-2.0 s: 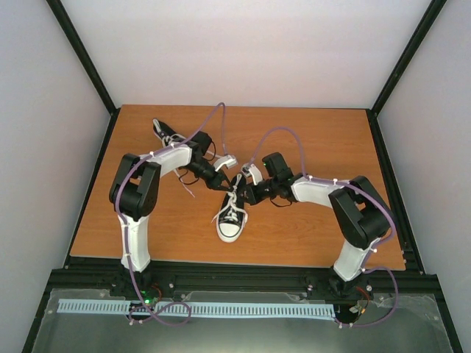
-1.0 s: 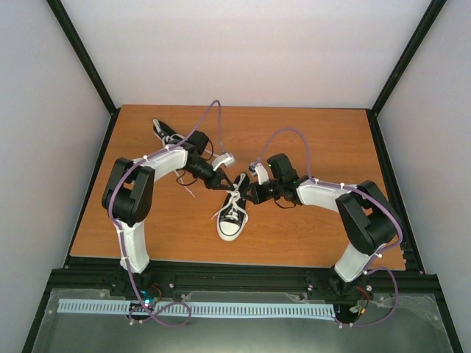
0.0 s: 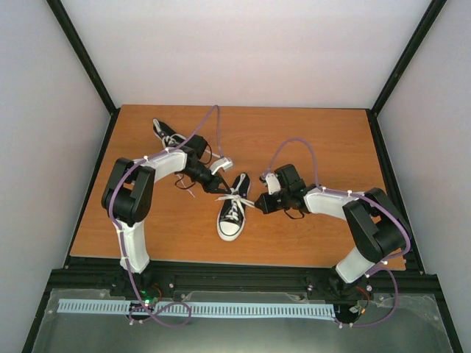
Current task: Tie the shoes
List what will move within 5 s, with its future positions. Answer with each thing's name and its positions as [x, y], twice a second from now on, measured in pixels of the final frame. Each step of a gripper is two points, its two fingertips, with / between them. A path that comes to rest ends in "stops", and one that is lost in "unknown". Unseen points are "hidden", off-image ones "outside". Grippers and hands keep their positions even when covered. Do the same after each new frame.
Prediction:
robot's left gripper: [229, 192]/[229, 192] [226, 192]/[226, 192] [225, 192]/[225, 192] [224, 192]/[225, 192] [224, 192]/[226, 194] [213, 177]/[215, 181] [211, 200]/[211, 206] [217, 196]/[218, 202] [217, 201]/[217, 201] [209, 212]/[209, 213] [210, 223]/[210, 223]
robot's right gripper: [256, 205]/[256, 205] [260, 209]/[260, 209] [261, 209]/[262, 209] [259, 211]/[263, 210] [232, 197]/[240, 190] [241, 194]/[250, 188] [243, 196]/[252, 190] [243, 195]/[253, 190] [244, 194]/[254, 189] [241, 193]/[253, 188] [237, 192]/[250, 189]

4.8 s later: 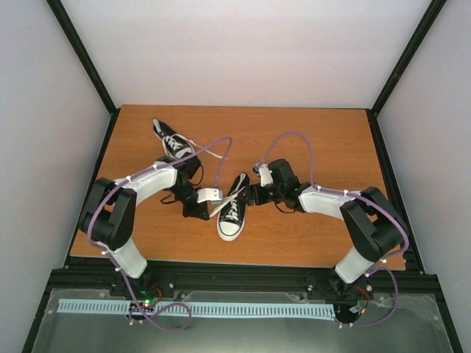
robot's left gripper: [208, 219]/[208, 219] [211, 223]/[211, 224] [205, 200]/[204, 210] [216, 187]/[215, 197] [218, 194]/[216, 202] [218, 196]/[218, 197] [219, 193]/[219, 193] [219, 192]/[219, 192] [224, 188]/[224, 188] [227, 184]/[227, 184] [226, 175]/[228, 183]
robot's right gripper: [239, 195]/[252, 192] [236, 188]/[247, 185] [235, 188]/[247, 184] [236, 192]/[247, 189] [239, 195]/[245, 193] [241, 196]/[243, 196] [245, 209]/[246, 209] [246, 211]/[247, 211] [243, 213]/[244, 213] [241, 217]/[241, 217] [242, 215]/[245, 214]

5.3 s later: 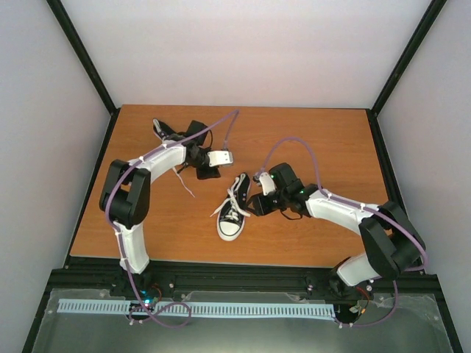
robot's left gripper: [218, 168]/[219, 177] [226, 185]/[225, 194] [230, 187]/[229, 197] [221, 196]/[221, 196] [210, 210]/[210, 210] [211, 221]/[211, 221] [212, 220]/[212, 223] [226, 192]/[227, 202] [234, 196]/[235, 200] stops
robot's right gripper: [245, 207]/[253, 204] [245, 203]/[255, 200] [245, 203]/[255, 200] [244, 203]/[256, 199] [240, 200]/[253, 197] [237, 191]/[249, 191] [238, 193]/[242, 193] [238, 192]/[239, 192] [238, 190]/[239, 190] [244, 189]/[245, 189] [245, 189]/[245, 189]

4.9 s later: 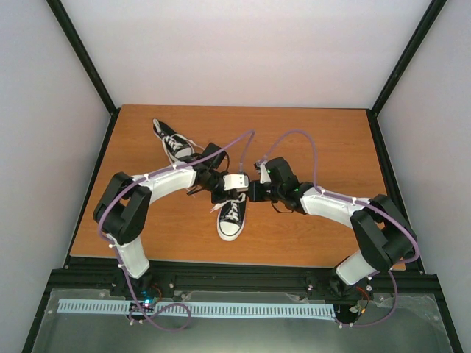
black sneaker with white toe cap: [233, 209] [233, 209] [233, 209] [233, 209] [233, 209] [233, 209] [233, 209] [233, 209] [233, 209] [235, 206] [243, 198]
white shoelace: [231, 202] [230, 201] [233, 203] [234, 202] [234, 202] [234, 202] [234, 201] [234, 201] [234, 201] [235, 198] [242, 190]
robot's left gripper: [237, 199]/[237, 199] [232, 202]/[232, 202] [232, 199]/[232, 206] [221, 193]/[221, 198] [220, 193]/[220, 200] [225, 194]/[224, 202] [221, 199]/[221, 199] [214, 204]/[214, 204] [211, 209]/[211, 218] [193, 168]/[203, 191] [162, 139]/[185, 151]
robot's right gripper: [244, 189]/[244, 189] [248, 184]/[248, 184] [246, 185]/[251, 185] [249, 185]/[258, 184] [248, 185]/[258, 184] [248, 185]/[258, 184] [249, 184]/[258, 183] [248, 186]/[257, 185] [240, 180]/[255, 179] [246, 180]/[247, 180] [248, 170]/[250, 169]

